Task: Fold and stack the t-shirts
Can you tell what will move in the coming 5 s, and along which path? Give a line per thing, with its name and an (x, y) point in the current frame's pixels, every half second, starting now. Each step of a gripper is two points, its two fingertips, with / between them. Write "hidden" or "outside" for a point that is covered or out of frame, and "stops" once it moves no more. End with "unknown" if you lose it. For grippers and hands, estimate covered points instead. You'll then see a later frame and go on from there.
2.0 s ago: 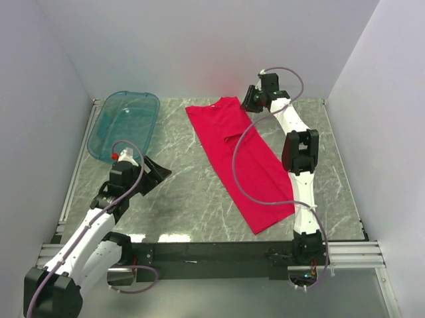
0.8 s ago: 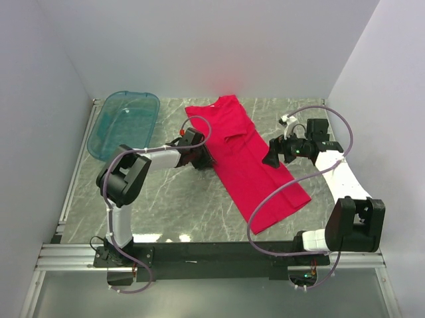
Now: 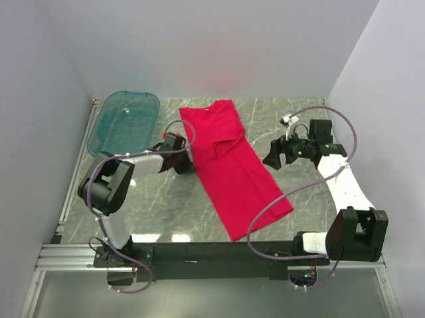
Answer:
robot's left gripper: (195, 169)/(195, 169) (176, 166)/(185, 163) (154, 158)/(171, 155) (155, 166)/(171, 162) (157, 171)/(172, 167) (167, 174)/(180, 172) (191, 191)/(203, 204) (210, 207)/(216, 233) (222, 234)/(222, 253) (222, 240)/(222, 253) (222, 243)/(222, 243)
robot's right gripper: (263, 161)/(277, 151) (257, 181)/(268, 167) (264, 194)/(274, 184) (265, 199)/(268, 196) (271, 204)/(271, 204) (274, 210)/(279, 205) (266, 201)/(271, 179) (276, 228)/(270, 208) (278, 229)/(271, 215) stops

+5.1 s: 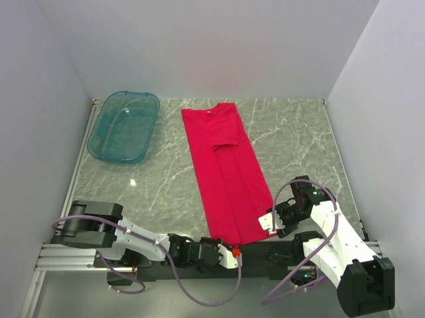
red t-shirt: (230, 177) (230, 177) (230, 177) (230, 177) (229, 176) (225, 164) (224, 155) (223, 151) stops
robot's left gripper: (222, 242)/(222, 242) (221, 240)/(221, 240) (221, 237)/(221, 237) (221, 236)/(221, 236) (222, 234)/(222, 234) (216, 206)/(216, 206) (204, 171)/(204, 171) (200, 158)/(200, 158) (201, 152)/(201, 152) (198, 151)/(198, 151) (192, 140)/(201, 148)
robot's right gripper: (277, 229)/(271, 217) (278, 232)/(272, 221) (280, 232)/(273, 225) (279, 232)/(274, 226) (273, 227)/(273, 227) (269, 205)/(269, 205) (257, 160)/(257, 160) (250, 146)/(250, 146) (249, 142)/(249, 142) (246, 137)/(246, 137) (242, 136)/(248, 130)

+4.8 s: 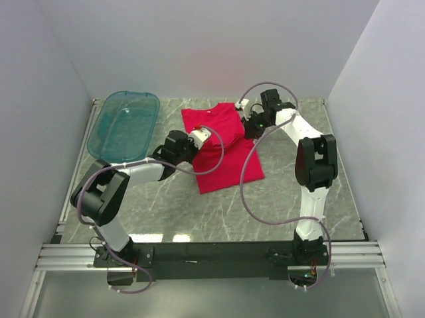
red t-shirt: (222, 148) (222, 148) (221, 148) (221, 148) (220, 148) (220, 148) (226, 165) (230, 176) (230, 164) (228, 157) (227, 154)
robot's left gripper: (198, 149)/(198, 149) (184, 131)/(196, 139) (200, 178)/(205, 195) (205, 182)/(207, 197) (204, 181)/(206, 192) (205, 184)/(205, 189) (211, 196)/(211, 196) (219, 219)/(219, 219) (203, 169)/(203, 169) (197, 144)/(197, 144) (196, 141)/(196, 141)
robot's right gripper: (245, 138)/(245, 138) (243, 130)/(249, 124) (258, 185)/(255, 173) (257, 177)/(255, 166) (258, 179)/(255, 168) (257, 179)/(256, 172) (260, 186)/(260, 186) (272, 212)/(272, 212) (259, 155)/(259, 155) (247, 131)/(247, 131) (245, 130)/(245, 130)

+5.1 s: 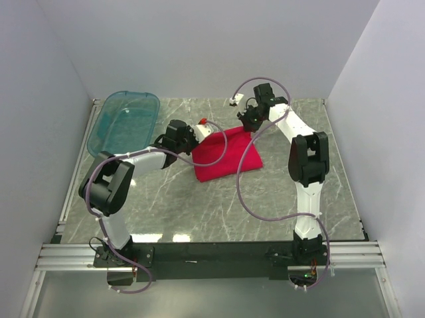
red t-shirt: (226, 154) (225, 152) (225, 152) (225, 152) (225, 152) (225, 152) (225, 152) (250, 147) (278, 141) (297, 137) (297, 137)
robot's left gripper: (196, 140)/(196, 140) (183, 124)/(198, 138) (192, 129)/(207, 134) (203, 155)/(214, 154) (197, 149)/(209, 150) (172, 153)/(187, 157) (163, 164)/(178, 168) (163, 167)/(177, 171) (166, 168)/(180, 172) (163, 167)/(179, 171) (153, 159)/(173, 162)
robot's right gripper: (245, 130)/(245, 130) (239, 128)/(252, 117) (234, 139)/(235, 139) (236, 170)/(237, 170) (246, 156)/(250, 156) (250, 151)/(262, 151) (246, 155)/(253, 155) (268, 152)/(268, 152) (319, 139)/(324, 140) (318, 144)/(330, 143) (308, 143)/(327, 137)

